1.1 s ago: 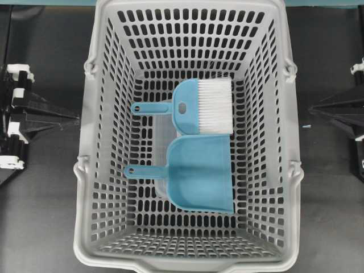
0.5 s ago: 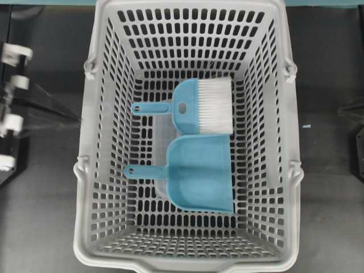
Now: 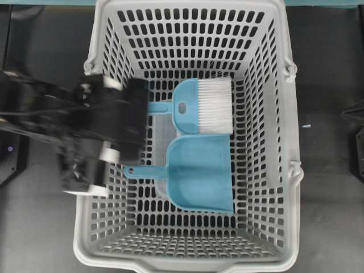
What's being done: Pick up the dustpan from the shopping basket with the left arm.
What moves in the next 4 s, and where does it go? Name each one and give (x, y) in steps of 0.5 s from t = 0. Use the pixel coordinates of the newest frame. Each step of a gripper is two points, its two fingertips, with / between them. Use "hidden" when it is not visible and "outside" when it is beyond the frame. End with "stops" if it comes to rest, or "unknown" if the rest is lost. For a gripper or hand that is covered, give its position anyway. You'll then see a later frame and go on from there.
blue dustpan: (189, 173) (189, 173) (189, 173) (189, 173) (189, 170) (193, 151) (192, 149) (191, 147) (191, 145)
left gripper: (117, 118)/(109, 160) (147, 131)/(146, 176) (148, 143)/(148, 181) (149, 156)/(150, 185) (148, 165)/(148, 176) (142, 146)/(142, 158) (141, 143)/(141, 155) (141, 140)/(141, 153) (140, 138)/(140, 151)
right gripper: (342, 113)/(342, 116) (345, 114)/(345, 117) (345, 105)/(345, 108) (345, 96)/(345, 99) (344, 97)/(344, 100) stops

